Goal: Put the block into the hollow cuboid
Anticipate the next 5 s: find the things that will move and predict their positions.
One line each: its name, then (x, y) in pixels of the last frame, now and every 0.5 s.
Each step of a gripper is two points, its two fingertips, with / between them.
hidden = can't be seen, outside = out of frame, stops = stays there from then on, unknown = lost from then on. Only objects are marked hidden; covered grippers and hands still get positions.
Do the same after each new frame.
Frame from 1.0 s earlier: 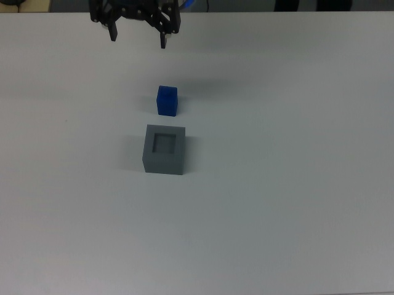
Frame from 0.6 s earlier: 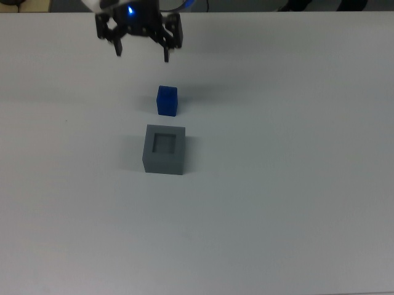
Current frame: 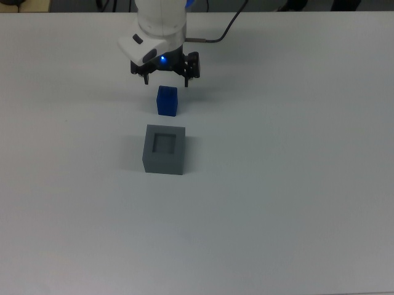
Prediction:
blue block: (167, 101) (167, 101) (167, 101) (163, 97) (161, 117) (163, 134) (163, 137) stops
gripper: (150, 82)/(186, 84) (154, 90)/(184, 92) (160, 97)/(178, 98) (152, 85)/(173, 87) (152, 115)/(173, 116) (153, 127)/(174, 129) (153, 129)/(174, 131) (149, 127)/(178, 131) (139, 95)/(181, 100) (131, 37)/(177, 43) (127, 33)/(173, 39)

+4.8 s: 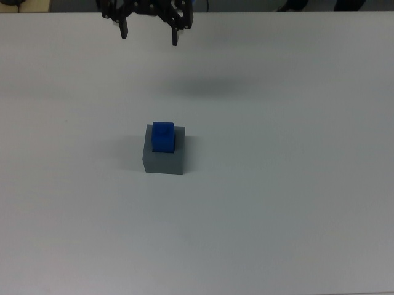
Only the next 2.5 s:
gripper: (127, 36)/(173, 42) (122, 23)/(168, 30) (114, 12)/(160, 18) stops

